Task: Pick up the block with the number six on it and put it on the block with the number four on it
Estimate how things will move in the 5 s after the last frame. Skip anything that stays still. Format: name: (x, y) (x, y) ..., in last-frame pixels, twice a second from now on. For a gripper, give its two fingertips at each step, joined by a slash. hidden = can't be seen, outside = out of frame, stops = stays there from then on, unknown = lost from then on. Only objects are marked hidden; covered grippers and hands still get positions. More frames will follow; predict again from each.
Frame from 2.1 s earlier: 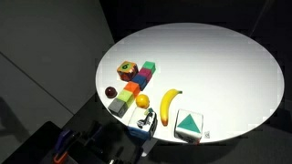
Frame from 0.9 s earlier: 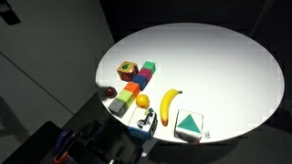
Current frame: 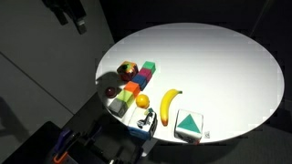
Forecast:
gripper: (83, 34)/(66, 26) (100, 34)/(82, 28) (100, 35)/(82, 29) (102, 36)/(84, 31) (112, 40)/(95, 34) (120, 45)/(104, 39) (127, 50)/(111, 44) (131, 57)/(116, 53) (132, 61)/(118, 58) (132, 65)/(118, 61) (131, 67)/(118, 63)

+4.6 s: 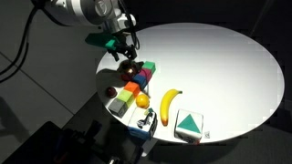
orange soft block with number six: (128, 72) (128, 72) (128, 72) (128, 72) (128, 72) (128, 72) (129, 71) (129, 65) (129, 58) (135, 51) (144, 50)
gripper: (132, 65)/(118, 61) (131, 67)/(118, 63) (132, 69)/(119, 65) (131, 70)/(118, 66) (132, 72)/(119, 69) (133, 74)/(120, 71) (130, 74)/(124, 73) (128, 71)/(125, 70) (127, 60)/(124, 59) (131, 52)/(129, 51) (138, 51)/(136, 50)

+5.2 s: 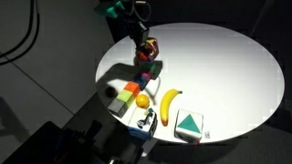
orange soft block with number six: (147, 50) (158, 55) (168, 60) (176, 57) (177, 57) (168, 67) (154, 75) (144, 81) (137, 89) (138, 99) (141, 106)
gripper: (143, 51)/(140, 50) (153, 56)/(150, 55) (163, 62)/(161, 60) (170, 58)/(168, 57) (171, 58)/(168, 56) (163, 68)/(160, 66) (148, 76)/(145, 74) (137, 83)/(134, 80) (131, 92)/(127, 89) (133, 102)/(129, 100) (136, 108)/(131, 106)

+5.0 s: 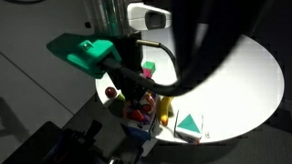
orange soft block with number six: (141, 106) (143, 107) (142, 109) (141, 111) (141, 113) (141, 112) (141, 113) (141, 113) (141, 113) (141, 113) hidden
gripper: (136, 108)/(131, 106) (139, 109)/(134, 106) (137, 113)/(133, 111) (135, 118)/(131, 115) (137, 117)/(133, 115) (139, 117)/(135, 115) (140, 119)/(134, 115) (146, 122)/(128, 110) (147, 123)/(126, 109) (146, 124)/(124, 109) (142, 122)/(121, 107)

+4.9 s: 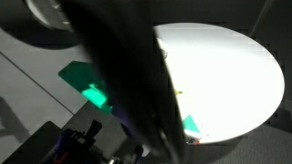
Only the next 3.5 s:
gripper: (143, 122)/(121, 107) (141, 119)/(120, 104) (140, 106)/(118, 94) (136, 87)/(116, 77) (133, 75)/(113, 67) (123, 70)/(103, 62) (109, 68)/(90, 59) (103, 61)/(84, 53)

